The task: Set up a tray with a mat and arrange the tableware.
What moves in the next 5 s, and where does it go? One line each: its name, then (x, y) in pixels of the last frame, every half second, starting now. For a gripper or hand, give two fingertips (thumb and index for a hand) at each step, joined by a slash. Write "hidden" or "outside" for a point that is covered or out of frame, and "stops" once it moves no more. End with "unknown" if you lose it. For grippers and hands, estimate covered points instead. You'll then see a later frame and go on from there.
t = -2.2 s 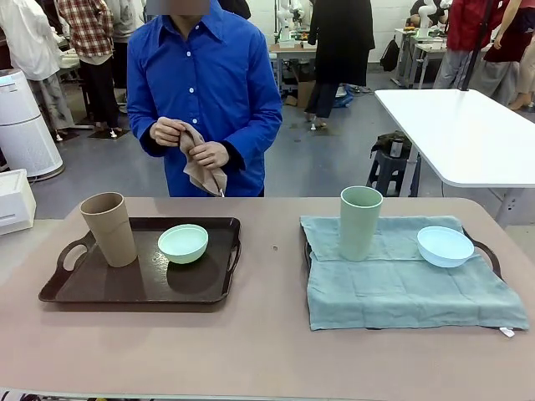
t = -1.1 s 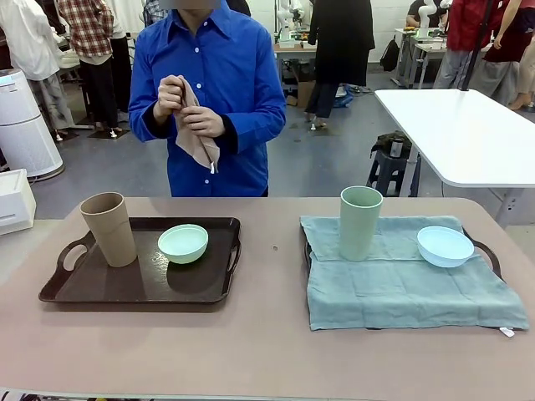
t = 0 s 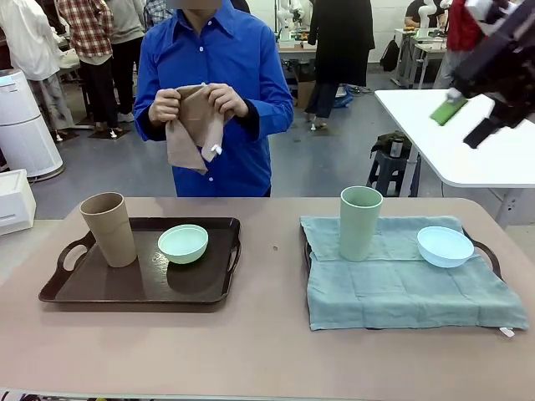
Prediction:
beige cloth mat: (194, 125) (207, 120) (208, 126) (191, 127) (195, 145) (201, 153) (203, 154) (196, 149) (189, 145) (191, 142) (198, 147)
hand on the left: (177, 91)/(180, 95) (169, 114)/(176, 122) (145, 105)/(150, 116) (137, 76)/(142, 84) (177, 81)/(181, 89) (190, 94)/(192, 102) (187, 104)/(190, 111) outside outside outside outside
hand on the right: (209, 84)/(204, 91) (230, 77)/(225, 86) (251, 85)/(244, 99) (243, 128)/(237, 139) (221, 144)/(213, 152) (203, 99)/(194, 103) outside outside outside outside outside
robot's left gripper: outside outside (22, 199)/(4, 194) (24, 202)/(7, 196) (38, 191)/(37, 166) (35, 221)/(53, 194) (26, 214)/(47, 191) (38, 223)/(59, 199) (41, 224)/(63, 200) (42, 226)/(63, 203) (60, 232)/(84, 212)
robot's right gripper: (466, 146)/(433, 124) (388, 165)/(340, 154) (324, 193)/(274, 183) (324, 193)/(274, 184) (294, 194)/(242, 194) (258, 209)/(205, 208) (244, 212)/(195, 215) (211, 206)/(168, 208) (215, 204)/(173, 206) (215, 207)/(174, 208) (209, 224)/(170, 222)

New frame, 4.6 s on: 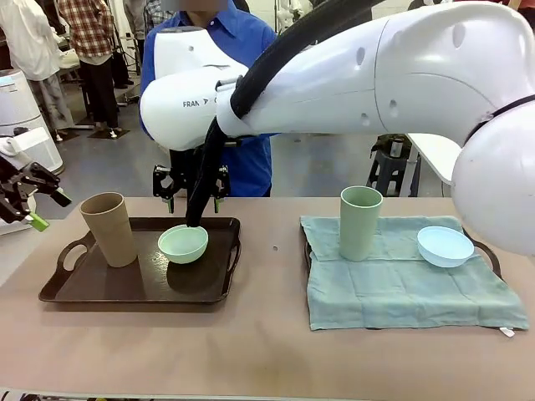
tall brown cup: (110, 230) (110, 230) (110, 230) (110, 230) (113, 231) (120, 232) (120, 232) (118, 230) (114, 229) (81, 203) (55, 179)
mint green bowl: (183, 243) (183, 243) (183, 243) (183, 243) (183, 243) (183, 243) (183, 243) (184, 242) (183, 241) (180, 215) (180, 202)
beige cloth mat: (192, 142) (199, 149) (201, 150) (199, 149) (204, 150) (201, 149) (197, 147) (196, 154) (193, 153) (198, 154) (178, 179)
hand on the left: outside outside (174, 107)/(177, 114) (181, 104)/(184, 111) (186, 111)/(189, 118) (184, 108)/(185, 116) (172, 109)/(174, 115) (157, 114)/(151, 125) (128, 102)/(129, 116) (118, 99)/(123, 111) (99, 146)/(97, 155)
hand on the right: outside outside outside outside outside outside (219, 115)/(213, 120) (233, 114)/(227, 120) (255, 105)/(249, 114) (262, 117)/(255, 124) (250, 168)/(250, 175)
robot's left gripper: (45, 229)/(67, 206) (60, 232)/(84, 213) (73, 229)/(91, 210) (83, 233)/(100, 211) (95, 232)/(112, 208) (112, 233)/(124, 216) (110, 233)/(123, 216) (113, 227)/(119, 219) (103, 231)/(117, 210) (66, 208)/(84, 186) (35, 174)/(56, 151)
robot's right gripper: (215, 211)/(175, 210) (208, 227)/(169, 224) (212, 236)/(173, 234) (222, 240)/(184, 238) (229, 240)/(193, 238) (221, 247)/(198, 247) (217, 247)/(202, 247) (208, 242)/(206, 242) (208, 242)/(207, 242) (203, 216)/(201, 216) (212, 203)/(209, 203)

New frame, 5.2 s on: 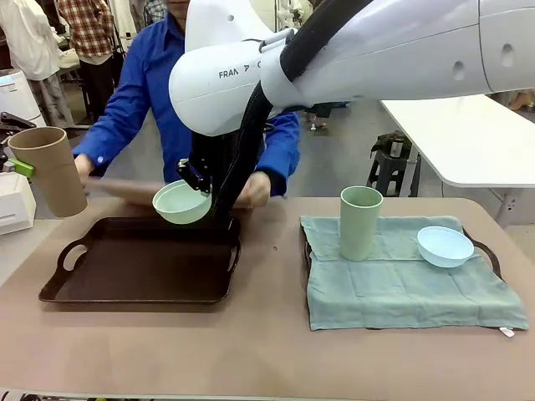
tall brown cup: (49, 171) (51, 173) (51, 173) (51, 173) (51, 173) (51, 173) (52, 174) (58, 179) (80, 197) (95, 212) (104, 220)
mint green bowl: (181, 202) (178, 198) (178, 198) (178, 198) (178, 198) (178, 198) (180, 197) (186, 199) (194, 211) (197, 228) (196, 242)
beige cloth mat: (163, 195) (141, 238) (138, 270) stops
hand on the left: (87, 177)/(79, 185) (30, 237)/(16, 243) (28, 267)/(13, 283) (79, 220)/(74, 231) (107, 203)/(100, 208) (141, 190)/(132, 190) (198, 173)/(191, 178) (197, 179)/(193, 183) (190, 186)/(195, 180) (190, 190)/(194, 185) (189, 190)/(193, 186)
hand on the right: (242, 197)/(247, 206) (229, 243)/(231, 256) (211, 270)/(222, 292) (235, 223)/(240, 238) (246, 204)/(249, 213) (255, 191)/(257, 194) (255, 182)/(256, 186) (247, 184)/(245, 189) (251, 184)/(249, 190) outside outside
robot's left gripper: (34, 173)/(54, 150) (36, 174)/(56, 152) (36, 174)/(56, 152) (36, 174)/(56, 152) (36, 174)/(56, 152) (36, 174)/(56, 152) (36, 174)/(56, 152) (40, 179)/(60, 157) (64, 200)/(85, 178) (79, 215)/(99, 193) (89, 222)/(108, 201)
robot's right gripper: (212, 205)/(210, 205) (209, 201)/(207, 201) (209, 201)/(207, 201) (209, 201)/(207, 201) (209, 201)/(207, 201) (209, 201)/(207, 201) (209, 201)/(207, 201) (215, 201)/(213, 201) (220, 215)/(218, 215) (222, 232)/(220, 232) (219, 243)/(217, 244)

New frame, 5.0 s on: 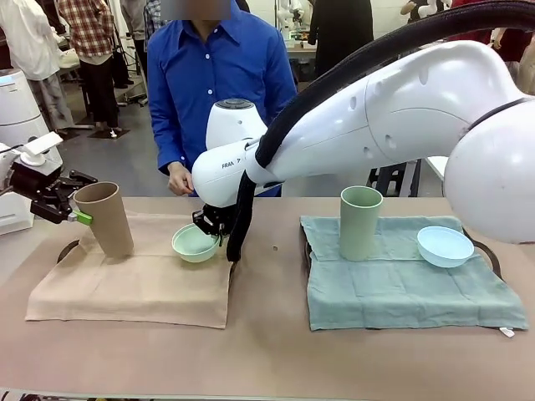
hand on the left: (189, 190)/(193, 186) (190, 190)/(195, 186) (200, 185)/(204, 182) (220, 174)/(225, 172) (234, 165)/(239, 162) (232, 163)/(236, 162) (230, 164)/(234, 162) (233, 165)/(238, 163) (238, 168)/(244, 165) (238, 169)/(243, 168) (230, 172)/(233, 170)
hand on the right: outside outside (258, 181)/(256, 186) (267, 175)/(265, 180) outside outside (265, 165)/(261, 169) (268, 166)/(265, 170) (274, 169)/(272, 174) (273, 171)/(271, 176) (262, 174)/(260, 179)
robot's left gripper: (89, 222)/(108, 201) (92, 230)/(111, 208) (74, 237)/(91, 215) (52, 237)/(55, 216) (37, 222)/(24, 206) (43, 172)/(28, 158) (42, 172)/(28, 158) (43, 172)/(28, 158) (43, 172)/(28, 158) (42, 173)/(28, 159) (33, 167)/(22, 159)
robot's right gripper: (219, 243)/(217, 244) (230, 241)/(203, 242) (239, 230)/(210, 233) (265, 221)/(223, 224) (302, 205)/(255, 208) (308, 190)/(257, 191) (306, 190)/(255, 192) (306, 190)/(255, 192) (306, 190)/(255, 192) (306, 190)/(254, 191) (315, 177)/(262, 167)

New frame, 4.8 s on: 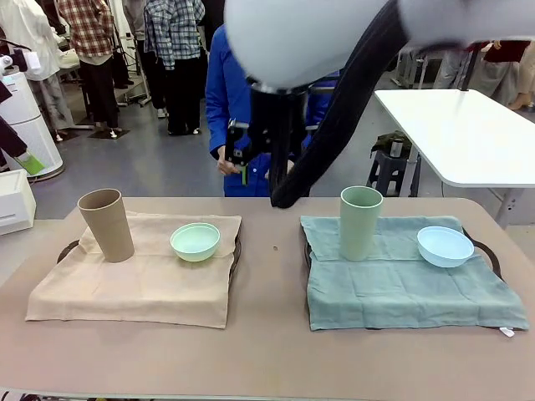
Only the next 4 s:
hand on the left: (236, 170)/(241, 170) (221, 175)/(222, 171) (200, 181)/(203, 177) (193, 184)/(195, 179) (202, 182)/(204, 178) (205, 183)/(207, 179) (208, 184)/(209, 179) stops
hand on the right: (268, 172)/(266, 177) (253, 178)/(252, 183) (231, 179)/(233, 183) (221, 179)/(226, 183) (228, 178)/(233, 181) (230, 177)/(235, 180) stops
robot's left gripper: (38, 172)/(26, 159) (31, 155)/(23, 158) (21, 131)/(15, 157) outside outside outside outside outside outside
robot's right gripper: (301, 185)/(249, 183) (373, 172)/(320, 151) (452, 181)/(416, 140) (505, 160)/(479, 113) outside outside outside stops

